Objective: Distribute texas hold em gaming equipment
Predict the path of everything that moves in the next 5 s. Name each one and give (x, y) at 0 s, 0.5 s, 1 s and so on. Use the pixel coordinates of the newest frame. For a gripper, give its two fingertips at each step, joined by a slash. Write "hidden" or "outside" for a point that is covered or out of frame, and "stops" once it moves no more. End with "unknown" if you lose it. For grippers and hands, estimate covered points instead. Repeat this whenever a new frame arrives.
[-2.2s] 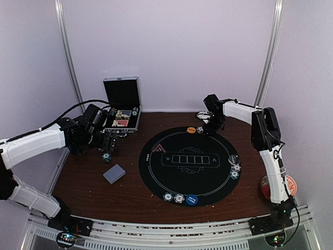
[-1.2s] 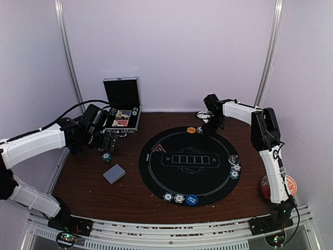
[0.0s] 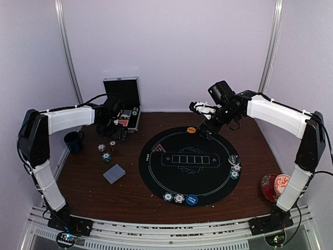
left gripper: (115, 139)/(123, 140) (110, 143)/(119, 144) (109, 144)/(118, 145) (109, 144)/(117, 145) (109, 145)/(117, 145) (109, 145)/(117, 145) (109, 145)/(117, 145) (113, 150)/(121, 151) (123, 160)/(130, 162) (132, 171)/(139, 174) (145, 188)/(152, 191)
right gripper: (200, 135)/(209, 140) (197, 138)/(207, 145) (194, 140)/(204, 148) (194, 140)/(204, 148) (194, 141)/(204, 149) (194, 141)/(204, 149) (194, 141)/(204, 149) (195, 140)/(205, 149) (196, 139)/(207, 147) (198, 137)/(208, 146) (198, 137)/(209, 145)

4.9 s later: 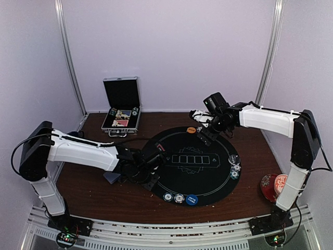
left gripper: (144, 187)/(150, 190) (150, 192)/(157, 195) (151, 195)/(159, 198) (151, 193)/(159, 197) (152, 189)/(160, 194) (138, 160)/(146, 163) (113, 135)/(121, 137) (104, 135)/(113, 136) (107, 142)/(116, 142) (109, 145)/(117, 145) (109, 145)/(117, 145)

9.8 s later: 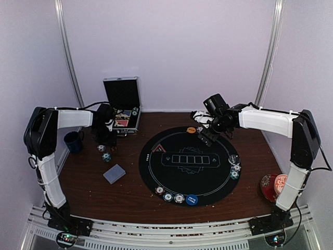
black and red poker chips: (113, 145) hidden hidden hidden hidden (196, 183) stops
left gripper: (109, 146)/(116, 146) (125, 148)/(132, 150) (154, 162)/(160, 165) (190, 185)/(195, 190) (192, 189)/(198, 193) (180, 159)/(187, 163) (138, 144)/(145, 147) (108, 142)/(116, 144) (106, 144)/(113, 145) stops
right gripper: (199, 137)/(209, 146) (206, 132)/(215, 140) (218, 122)/(226, 132) (232, 112)/(239, 122) (231, 112)/(238, 123) (219, 125)/(228, 132) (204, 156)/(212, 162) (195, 179)/(201, 184) (193, 182)/(198, 188) stops

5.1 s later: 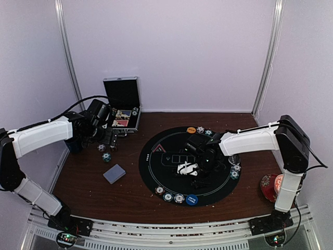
black and red poker chips: (196, 183) (197, 181) (209, 151) hidden hidden hidden hidden hidden (216, 135) (216, 135) hidden
left gripper: (106, 145)/(113, 146) (106, 145)/(113, 146) (106, 145)/(113, 146) (106, 145)/(113, 146) (106, 145)/(113, 146) (106, 145)/(113, 146) (106, 145)/(113, 146) (108, 147)/(116, 149) (111, 149)/(119, 150) (111, 144)/(119, 145) (110, 144)/(119, 145)
right gripper: (193, 182)/(197, 187) (193, 180)/(197, 185) (207, 149)/(212, 153) (213, 136)/(218, 140) (213, 135)/(219, 138) (213, 135)/(219, 139) (213, 135)/(219, 139) (211, 125)/(219, 130) (209, 116)/(217, 122) (202, 131)/(211, 137) (199, 135)/(209, 143)

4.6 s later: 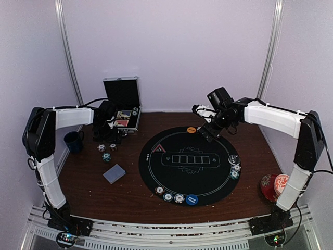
black and red poker chips: (113, 146) (113, 146) (113, 146) hidden hidden hidden hidden hidden hidden hidden (198, 181)
left gripper: (111, 143)/(120, 144) (110, 145)/(119, 146) (110, 147)/(118, 148) (110, 148)/(118, 148) (110, 148)/(117, 148) (109, 146)/(117, 146) (125, 145)/(132, 147) (173, 168)/(179, 172) (192, 186)/(197, 190) (180, 177)/(187, 180) (128, 132)/(138, 133)
right gripper: (200, 135)/(210, 142) (199, 135)/(209, 143) (198, 135)/(208, 144) (198, 135)/(208, 144) (198, 135)/(208, 144) (198, 135)/(208, 144) (206, 130)/(216, 139) (222, 120)/(229, 128) (224, 119)/(230, 128) (221, 126)/(227, 135) (209, 151)/(218, 157)

